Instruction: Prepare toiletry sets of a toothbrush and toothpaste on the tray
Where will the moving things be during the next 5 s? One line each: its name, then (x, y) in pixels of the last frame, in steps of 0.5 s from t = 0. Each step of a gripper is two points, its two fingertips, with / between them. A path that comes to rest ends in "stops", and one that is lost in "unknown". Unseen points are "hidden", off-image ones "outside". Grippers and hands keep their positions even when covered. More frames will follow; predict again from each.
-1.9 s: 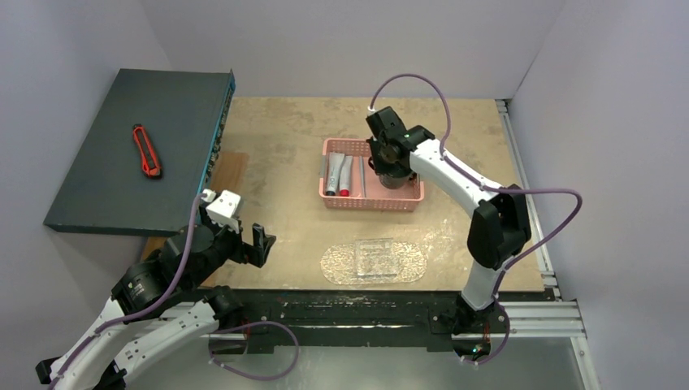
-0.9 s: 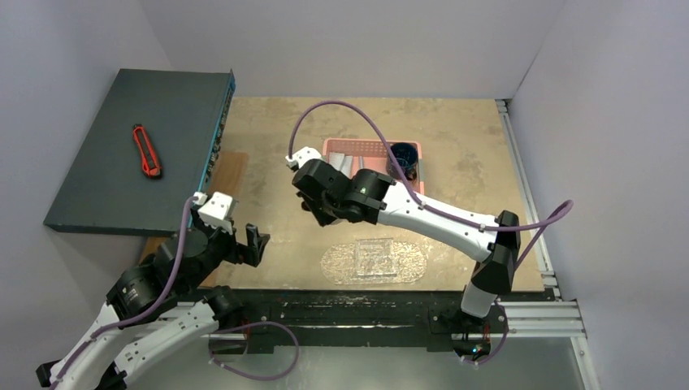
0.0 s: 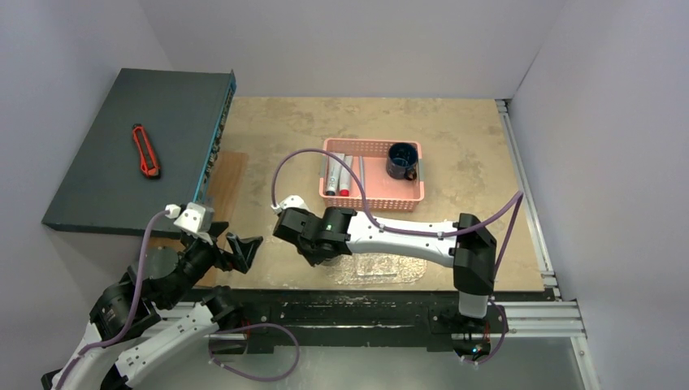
robot's right gripper: (316, 254)/(316, 254) (316, 263)/(317, 263) (321, 266)/(321, 266) (323, 267)/(323, 267) (319, 261)/(328, 254) (333, 220)/(346, 214) (359, 164)/(374, 162) (375, 147)/(390, 148) (383, 144)/(397, 147) (384, 149)/(395, 152) (388, 153)/(390, 153)

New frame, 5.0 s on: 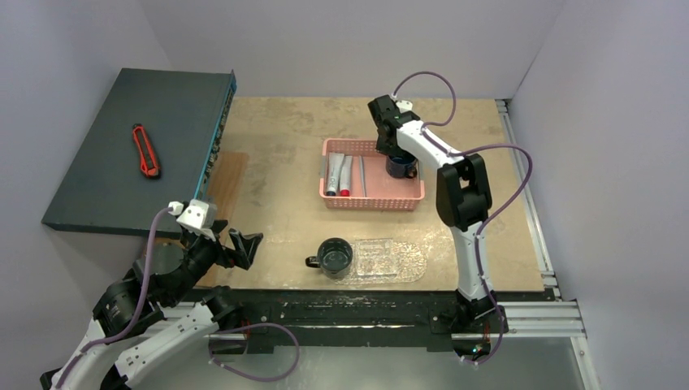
dark blue mug: (402, 162) (402, 159) (403, 141) (411, 177) (421, 214) (418, 239) (415, 254) stops
robot's right gripper: (389, 153)/(390, 153) (389, 150)/(389, 150) (391, 131)/(391, 131) (396, 171)/(396, 171) (410, 209)/(410, 209) (405, 236)/(405, 236) (400, 250)/(400, 250) (399, 254)/(400, 254) (395, 255)/(400, 254) (398, 253)/(404, 252) (396, 231)/(404, 231)

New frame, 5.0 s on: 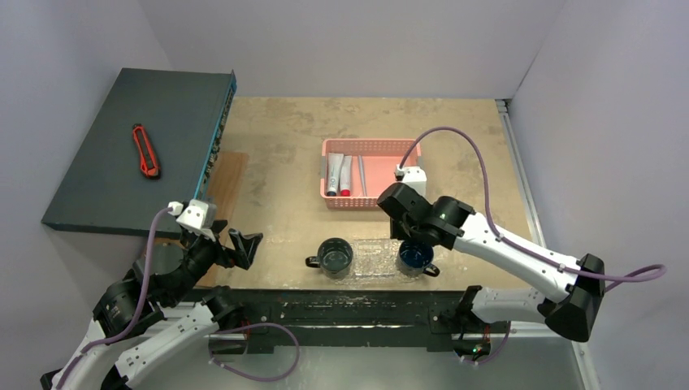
white toothpaste tube with dark cap: (334, 173) (334, 173) (334, 173) (334, 173) (334, 173) (334, 174) (339, 170) (347, 162) (354, 170) (350, 186) (333, 194)
robot's left gripper: (227, 221)/(260, 232) (227, 220)/(260, 232) (227, 220)/(260, 232) (227, 220)/(260, 232) (227, 221)/(260, 232) (227, 221)/(260, 232) (227, 220)/(260, 232) (229, 220)/(262, 231) (249, 224)/(279, 239) (282, 228)/(305, 242) (309, 229)/(328, 241)
robot's right gripper: (394, 228)/(403, 228) (361, 186)/(373, 185) (346, 165)/(359, 165) (336, 166)/(348, 168) (331, 171)/(343, 172) (329, 176)/(340, 177) (336, 175)/(337, 175) (351, 150)/(352, 150) (356, 174)/(357, 174) (355, 190)/(356, 190) (331, 201)/(332, 201)

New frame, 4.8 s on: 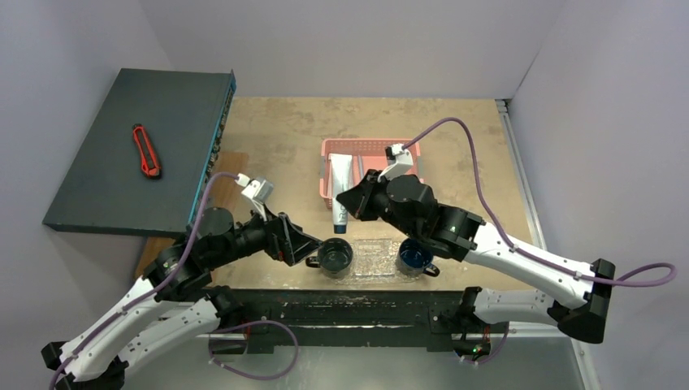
white toothpaste tube with dark cap: (340, 192) (319, 198) (312, 200) (311, 201) (306, 213) (303, 239) (299, 263) (297, 275) (295, 279) stops
robot's left gripper: (303, 229)/(322, 242) (313, 227)/(332, 239) (317, 228)/(327, 234) (318, 229)/(323, 232) (310, 241)/(314, 245) (299, 271)/(301, 277) (290, 295)/(290, 303) (286, 305)/(285, 314) (284, 308)/(283, 316) (284, 310)/(282, 318) (288, 296)/(285, 320)
robot's right gripper: (339, 196)/(341, 196) (317, 204)/(318, 204) (312, 206)/(313, 206) (308, 204)/(316, 204) (319, 201)/(335, 197) (322, 216)/(339, 200) (318, 244)/(329, 220) (311, 270)/(314, 246) (307, 277)/(307, 261) (305, 271)/(305, 270) (306, 273)/(306, 273)

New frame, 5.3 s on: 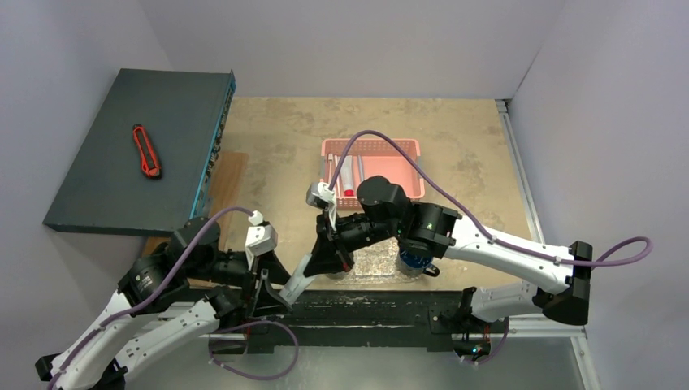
white toothpaste tube with dark cap: (296, 280) (296, 282) (310, 272) (340, 243) (362, 234) (368, 237) (368, 238) (369, 237) (369, 239) stops
robot's left gripper: (295, 286)/(294, 309) (301, 288)/(301, 292) (294, 265)/(299, 290) (277, 242)/(295, 268) (268, 239)/(289, 262) stops
robot's right gripper: (305, 272)/(305, 272) (308, 271)/(308, 271) (317, 263)/(317, 263) (345, 235)/(345, 235) (366, 227)/(366, 227) (370, 228)/(370, 228) (369, 229)/(369, 229) (370, 226)/(370, 226) (371, 230)/(371, 230) (369, 233)/(369, 233) (367, 234)/(367, 234)

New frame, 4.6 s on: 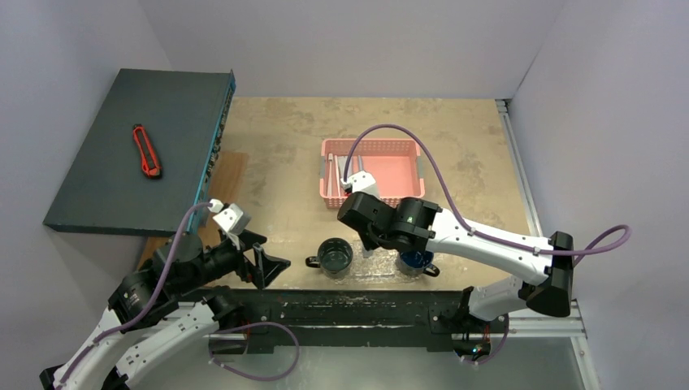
robot's right gripper: (369, 233)/(369, 233) (366, 235)/(366, 235) (366, 237)/(366, 237) (365, 238)/(365, 238) (363, 236)/(372, 232) (350, 204)/(364, 199) (346, 182)/(361, 178) (342, 176)/(358, 173) (342, 182)/(357, 179) stops

